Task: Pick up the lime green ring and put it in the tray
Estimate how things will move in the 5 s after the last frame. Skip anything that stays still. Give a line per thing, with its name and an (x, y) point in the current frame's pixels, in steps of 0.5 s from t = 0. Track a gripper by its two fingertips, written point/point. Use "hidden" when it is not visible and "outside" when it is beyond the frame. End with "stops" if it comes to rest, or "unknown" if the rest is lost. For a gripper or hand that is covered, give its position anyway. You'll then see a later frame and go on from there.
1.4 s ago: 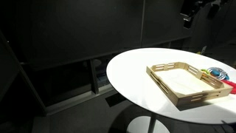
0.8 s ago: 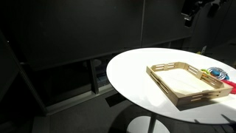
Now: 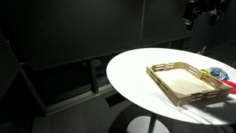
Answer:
gripper: (210, 26)/(190, 30) (214, 36)/(195, 38) (216, 36)/(196, 39) (221, 39)/(201, 41) (222, 50)/(203, 51) (219, 62)/(201, 62) (219, 63)/(201, 63) (214, 67)/(197, 66) (211, 71)/(195, 69) (209, 72)/(197, 71) (209, 72)/(199, 71)

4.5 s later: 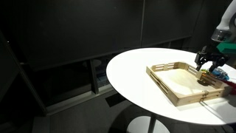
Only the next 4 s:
lime green ring: (205, 72) (205, 72) (204, 72) (201, 69) (197, 65) (188, 64) (179, 74) (176, 76) (172, 77)
wooden tray: (186, 82) (186, 82) (182, 82) stops
clear plastic ring: (216, 74) (216, 74) (216, 74) (215, 74) (213, 74) (209, 76) stops
gripper: (209, 72)/(197, 71) (209, 72)/(199, 71) (205, 72)/(202, 72) (204, 70)/(202, 69) (200, 63)/(197, 62) (191, 60)/(188, 59) (193, 64)/(184, 62) (211, 61)/(194, 58) (222, 51)/(203, 52)

